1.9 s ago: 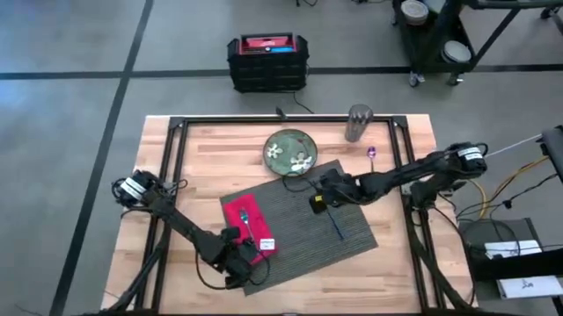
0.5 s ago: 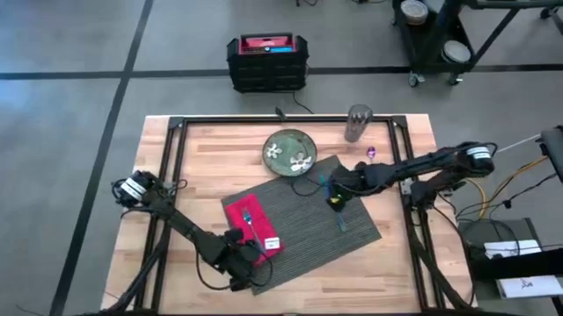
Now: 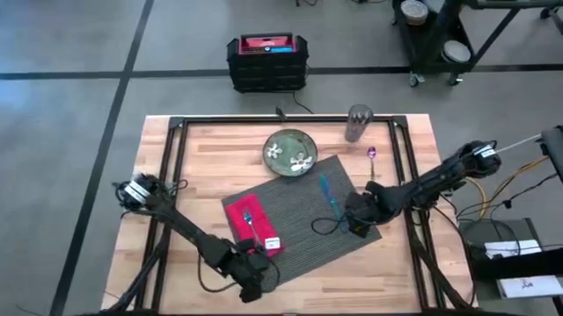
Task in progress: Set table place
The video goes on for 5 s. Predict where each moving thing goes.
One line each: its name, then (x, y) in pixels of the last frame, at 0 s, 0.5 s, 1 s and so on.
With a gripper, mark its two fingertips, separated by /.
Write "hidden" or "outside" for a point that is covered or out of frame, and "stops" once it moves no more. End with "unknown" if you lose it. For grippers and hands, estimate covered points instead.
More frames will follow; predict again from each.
red napkin: (253, 228) (250, 219) (246, 217) stops
metal fork: (253, 230) (250, 219) (246, 219) stops
blue knife: (333, 203) (333, 212) (330, 223) stops
iridescent purple spoon: (372, 162) (372, 162) (372, 162) (372, 162) (372, 162) (372, 162) (369, 173) (364, 186) (352, 219) (346, 216) (346, 215)
left gripper: (267, 262)/(268, 259) (256, 255)/(259, 252) (249, 254)/(252, 251) (249, 252)/(252, 249) stops
right gripper: (347, 213)/(346, 210) (347, 222)/(347, 219) (349, 223)/(348, 219) (356, 191)/(355, 184) (362, 179)/(364, 174) (367, 167)/(373, 164) (365, 173)/(370, 171) (362, 183)/(364, 181) (350, 216)/(353, 214) (344, 215)/(347, 213) (341, 215)/(350, 213)

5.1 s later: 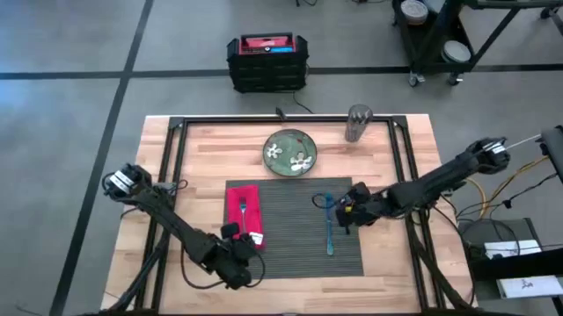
green floral plate: (289, 153) (289, 153) (289, 152) (286, 148) (287, 145) (295, 156) (297, 180) (297, 200) (296, 207) (295, 211) (294, 213)
left gripper: (252, 249)/(254, 247) (266, 236)/(267, 233) (267, 230)/(268, 226) (264, 229)/(265, 226) (262, 230)/(264, 227) (255, 233)/(257, 230) (247, 236)/(249, 233) (244, 238)/(246, 236) stops
right gripper: (340, 215)/(350, 212) (328, 193)/(337, 187) (303, 180)/(306, 169) (292, 172)/(296, 164) (293, 166)/(295, 161) (300, 172)/(303, 167) (305, 196)/(307, 192) (304, 220)/(306, 216) (303, 229)/(305, 225) (302, 234)/(304, 230) (298, 237)/(304, 230)

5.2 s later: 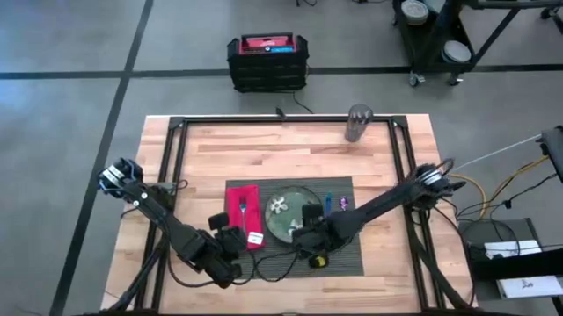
translucent gray tumbler: (357, 123) (357, 123) hidden hidden hidden (343, 152) (341, 158) stops
left gripper: (244, 240)/(245, 237) (244, 240)/(245, 238) (244, 241)/(245, 238) (244, 241)/(245, 238) (244, 241)/(245, 238) (244, 241)/(245, 238) (244, 241)/(245, 238) (244, 241)/(246, 239) (252, 242)/(254, 240) (267, 241)/(269, 238) (274, 238)/(276, 236)
right gripper: (296, 237)/(305, 228) (325, 168)/(328, 155) (338, 139)/(349, 132) (346, 125)/(366, 124) (340, 136)/(360, 137) (333, 152)/(353, 155) (330, 157)/(351, 161) (329, 155)/(352, 158) (322, 189)/(339, 190) (309, 247)/(313, 244) (303, 248)/(305, 246)

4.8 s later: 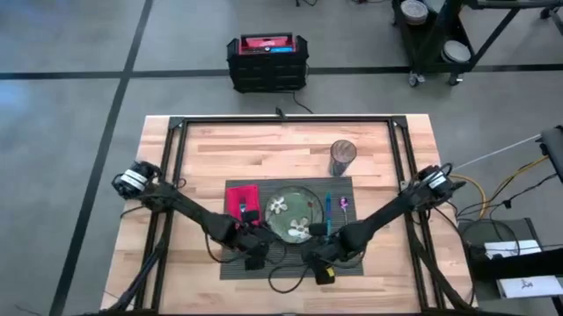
left gripper: (275, 239)/(277, 236) (273, 238)/(274, 235) (274, 239)/(276, 236) (255, 214)/(256, 211) (239, 186)/(239, 183) (233, 182)/(233, 179) (234, 185)/(234, 183) (233, 187)/(233, 185) (227, 187)/(227, 184) stops
right gripper: (303, 248)/(305, 246) (303, 248)/(305, 246) (302, 248)/(304, 246) (309, 219)/(310, 216) (328, 187)/(328, 185) (348, 185)/(348, 182) (354, 184)/(354, 181) stops

